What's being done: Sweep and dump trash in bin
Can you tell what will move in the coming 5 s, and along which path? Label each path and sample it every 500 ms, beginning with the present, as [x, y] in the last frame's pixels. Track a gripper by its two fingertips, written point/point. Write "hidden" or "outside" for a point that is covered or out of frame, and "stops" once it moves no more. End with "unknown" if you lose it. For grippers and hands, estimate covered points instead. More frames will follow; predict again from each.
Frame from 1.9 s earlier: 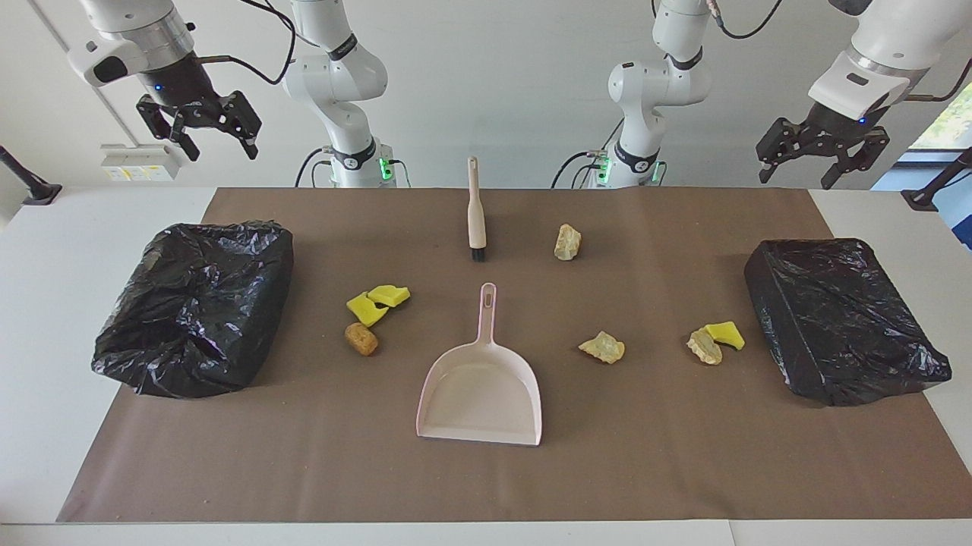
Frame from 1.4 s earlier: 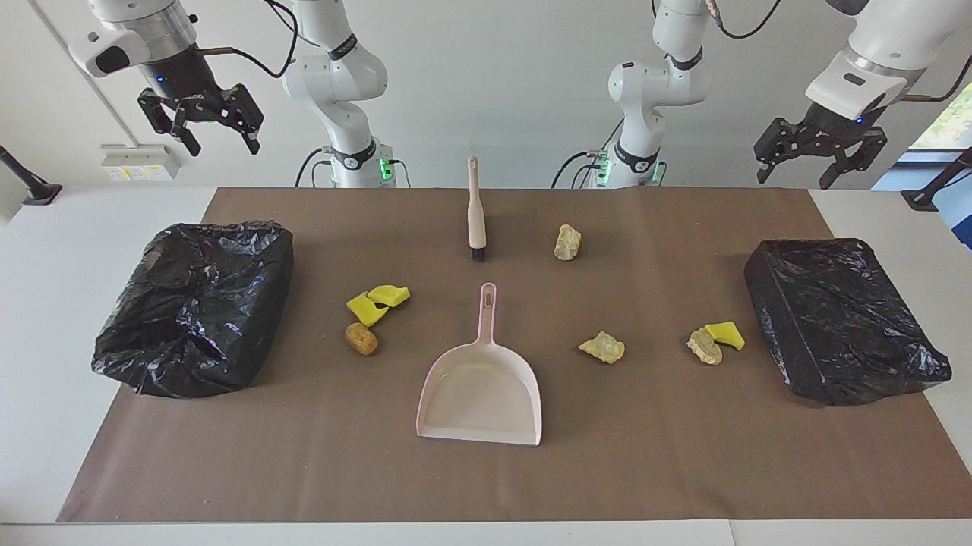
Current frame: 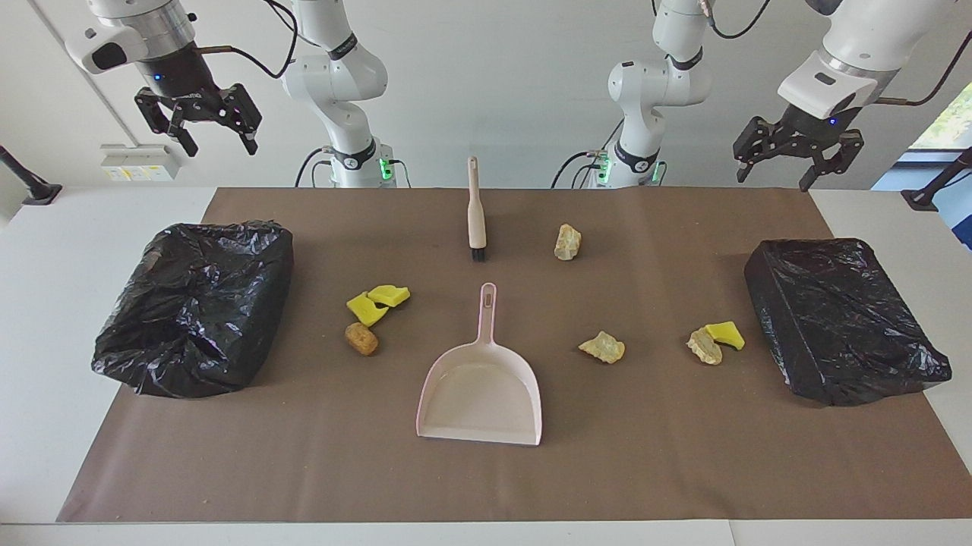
beige hand brush: [475, 209] [475, 209] [475, 209] [475, 209] [475, 209] [475, 209] [475, 209] [475, 209] [480, 216] [520, 236] [606, 272]
robot's left gripper: [742, 179]/[800, 187] [691, 168]/[746, 179] [619, 155]/[668, 165] [544, 162]/[587, 171] [498, 161]/[538, 169] [466, 165]/[502, 172] [461, 173]/[495, 180] [462, 184]/[489, 188] [471, 189]/[480, 190] [507, 207]/[517, 206] [579, 243]/[590, 240]
robot's right gripper: [197, 153]/[252, 152] [196, 153]/[252, 152] [196, 153]/[252, 152] [196, 153]/[252, 152] [196, 153]/[252, 152] [197, 151]/[253, 150] [200, 151]/[254, 149] [201, 151]/[256, 150] [207, 153]/[261, 151] [205, 140]/[260, 138] [257, 191]/[311, 189]

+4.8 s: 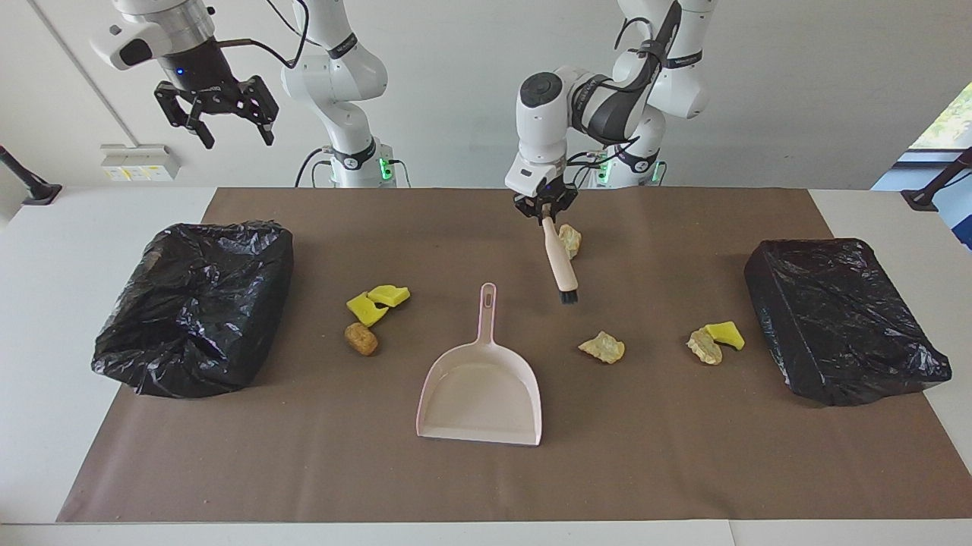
beige hand brush: [557, 250] [657, 295] [740, 315] [751, 315] [733, 312] [671, 308] [624, 295] [625, 275] [615, 248] [583, 217] [563, 204]
pink dustpan: [480, 382] [480, 382] [480, 382] [480, 382] [480, 382] [481, 381] [437, 347] [426, 298] [451, 281] [466, 282] [468, 283]
angular pale bread piece: [603, 347] [603, 347] [603, 347] [603, 347] [603, 347] [598, 347] [572, 345] [563, 343] stops
oval pale bread piece: [705, 346] [705, 346] [705, 346] [705, 346] [701, 345] [643, 352] [598, 351] [593, 345] stops
yellow sponge piece: [726, 334] [726, 334] [726, 334] [726, 334] [707, 327] [646, 320] [600, 308] [604, 302] [599, 288] [586, 266] [589, 252]
robot's left gripper: [539, 223]/[550, 221] [629, 260]/[640, 257] [727, 281]/[740, 278] [733, 284]/[745, 281] [720, 274]/[732, 273] [668, 274]/[679, 275] [621, 263]/[632, 266] [628, 241]/[640, 244] [595, 215]/[606, 213] [551, 192]/[559, 186] [533, 195]/[538, 188]
robot's right gripper: [213, 145]/[268, 143] [314, 236]/[365, 234] [417, 305]/[463, 305] [457, 321]/[501, 318] [458, 322]/[498, 318] [471, 322]/[486, 320] [409, 296]/[423, 291] [365, 240]/[378, 230] [387, 257]/[393, 245] [415, 263]/[419, 251] [414, 262]/[419, 251]

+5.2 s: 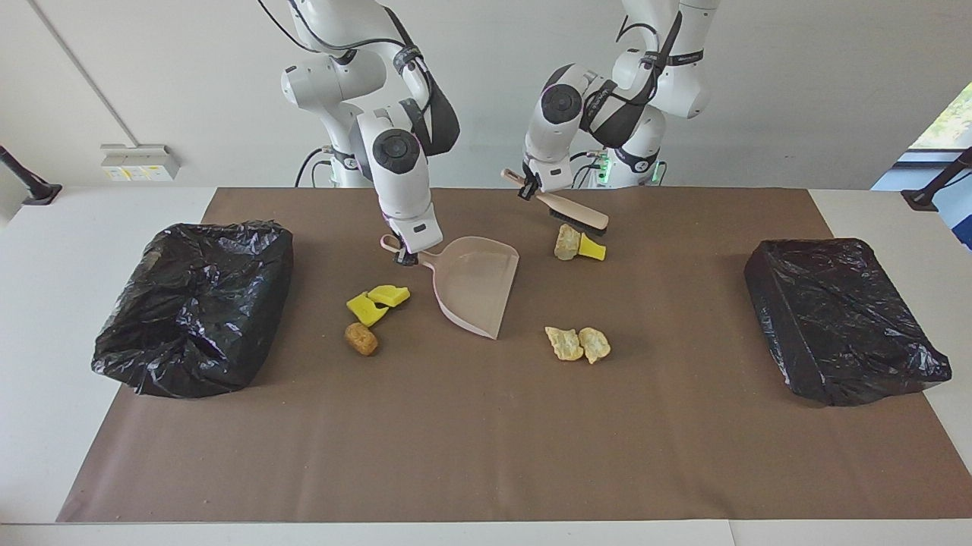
beige hand brush: [559, 203] [559, 231] [567, 254] [543, 258] [508, 249] [506, 256] [588, 302] [641, 333] [614, 324] [556, 292] [537, 278]
ridged bread chunk: [568, 243] [563, 263] [553, 283] [516, 290] [480, 286] [471, 296] [474, 297] [472, 291] [472, 288] [469, 285] [465, 279]
angular pale bread piece: [563, 343] [563, 343] [563, 343] [563, 343] [563, 343] [563, 343] [563, 343] [563, 343] [546, 338] [501, 320] [481, 310]
oval pale bread piece: [594, 344] [594, 344] [594, 344] [594, 344] [594, 344] [594, 344] [594, 344] [594, 344] [574, 334] [522, 305] [502, 287]
yellow sponge piece: [592, 249] [600, 272] [589, 304] [538, 317] [519, 317] [512, 317] [512, 317] [512, 317] [509, 315] [486, 305] [466, 295]
robot's left gripper: [527, 197]/[531, 189] [526, 227]/[531, 219] [543, 240]/[550, 236] [533, 233]/[542, 233] [505, 219]/[515, 223] [514, 222]/[524, 227] [597, 268]/[608, 272] [668, 298]/[679, 302] [630, 292]/[640, 297] [579, 265]/[588, 271] [540, 240]/[549, 246]

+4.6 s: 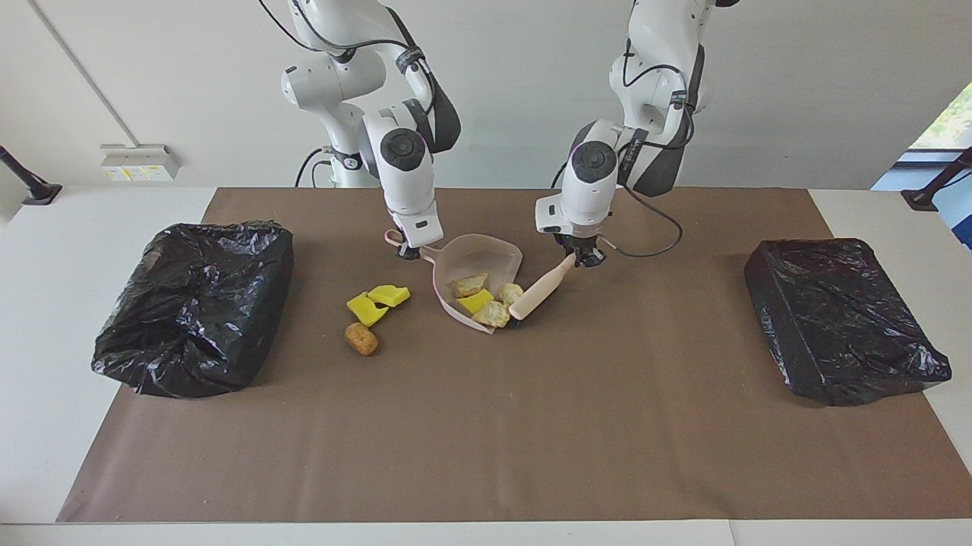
beige hand brush: [545, 284] [535, 276] [538, 273] [554, 272] [540, 251] [512, 220] [503, 208] stops
pink dustpan: [469, 279] [470, 279] [465, 280] [453, 281] [381, 285] [252, 281] [168, 267] [138, 262] [115, 260] [107, 231] [148, 221]
ridged bread chunk: [468, 284] [465, 277] [457, 276] [446, 278] [374, 281] [246, 273] [171, 258] [169, 251] [210, 259] [220, 261] [220, 261]
angular pale bread piece: [492, 314] [477, 309] [463, 308] [450, 312] [364, 317] [222, 312] [159, 297] [176, 288] [197, 294] stops
oval pale bread piece: [512, 297] [499, 285] [488, 280] [477, 283] [404, 288] [276, 286] [204, 267] [223, 255] [240, 257] stops
yellow sponge piece: [475, 302] [463, 293] [450, 291] [437, 293] [360, 296] [226, 288] [156, 274] [163, 269] [191, 272] stops
robot's left gripper: [569, 258]/[577, 264] [537, 238]/[546, 244] [551, 248]/[561, 250] [556, 245]/[566, 245] [533, 226]/[543, 225] [494, 190]/[503, 189] [492, 185]/[501, 185] [485, 190]/[505, 190] [503, 225]/[542, 233] [580, 258]/[630, 266] [709, 207]/[767, 214]
robot's right gripper: [416, 256]/[422, 246] [416, 256]/[422, 246] [416, 256]/[422, 246] [413, 255]/[419, 244] [320, 255]/[330, 244] [188, 239]/[202, 229] [83, 224]/[96, 213] [58, 243]/[62, 230] [42, 250]/[40, 235] outside [51, 169]/[63, 158]

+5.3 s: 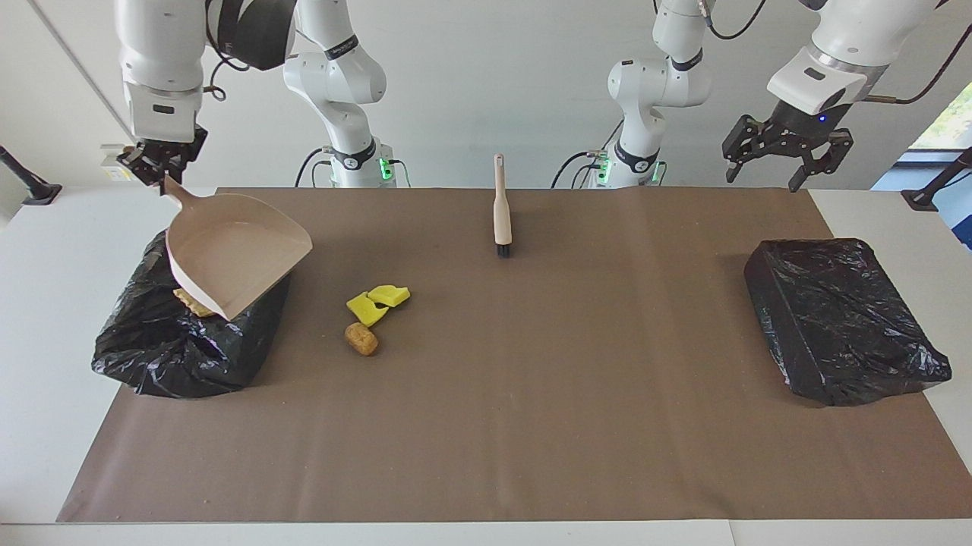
pink dustpan: [231, 247] [368, 285] [452, 336] [483, 365] [494, 379] stops
robot's left gripper: [733, 180]/[791, 188] [743, 171]/[802, 179] [757, 157]/[816, 163] [757, 154]/[816, 160] [748, 153]/[808, 161] [749, 156]/[809, 164] [698, 207]/[758, 220] [591, 272]/[642, 288] [509, 300]/[553, 313] [478, 319]/[518, 327] [492, 329]/[516, 333]
robot's right gripper: [157, 191]/[172, 182] [329, 219]/[345, 214] [449, 278]/[464, 276] [505, 315]/[519, 316] [493, 316]/[516, 318] [448, 257]/[491, 264] [462, 191]/[503, 192] [471, 178]/[507, 178] [481, 177]/[515, 178] [484, 180]/[510, 181] [493, 181]/[503, 182]

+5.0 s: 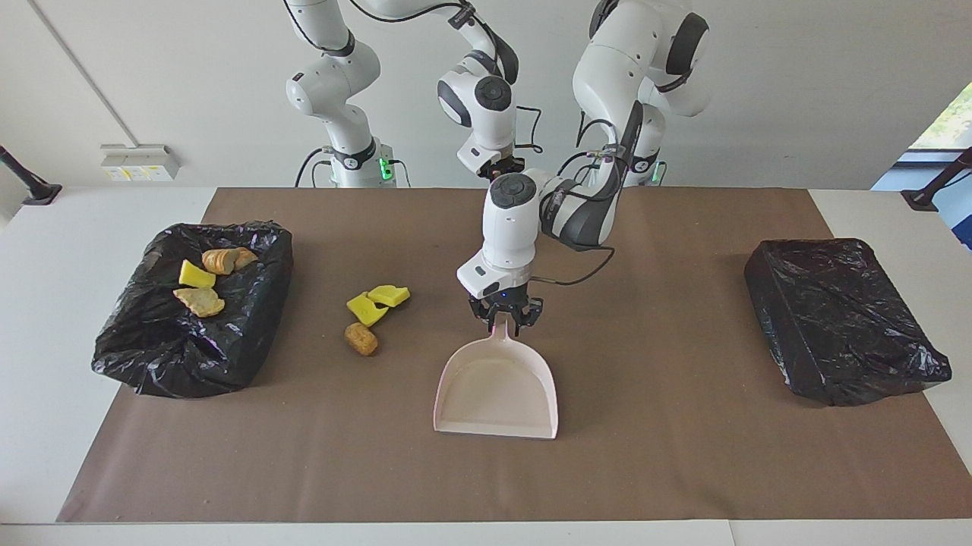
beige hand brush: hidden [480, 202] [427, 210] [364, 240] [353, 263] [400, 265] [451, 258] [401, 265] [336, 314] [346, 325] [431, 294]
pink dustpan: [497, 378] [498, 382] [507, 380] [523, 357] [524, 329] [519, 310] stops
yellow sponge piece: [366, 309] [366, 309] [366, 309] [366, 309] [384, 307] [428, 300] [481, 294] [488, 299] stops
yellow sponge piece: [389, 294] [389, 294] [389, 294] [389, 294] [406, 293] [450, 292] [500, 284] [506, 285] stops
brown nugget: [361, 338] [361, 338] [361, 338] [361, 338] [361, 338] [361, 338] [361, 338] [361, 338] [362, 338] [369, 336] [453, 306]
robot's left gripper: [491, 329]/[516, 333] [503, 334]/[518, 337] [531, 328]/[545, 334] [563, 316]/[573, 326] [559, 293]/[563, 304] [556, 283]/[560, 293] stops
robot's right gripper: [493, 181]/[503, 182] [477, 174]/[487, 174] [424, 173]/[434, 173] [361, 198]/[372, 198] [329, 236]/[340, 236] [378, 234]/[388, 232] [449, 220]/[459, 218] [388, 223]/[400, 221] [316, 277]/[328, 274] [329, 289]/[340, 287] [417, 260]/[427, 255]

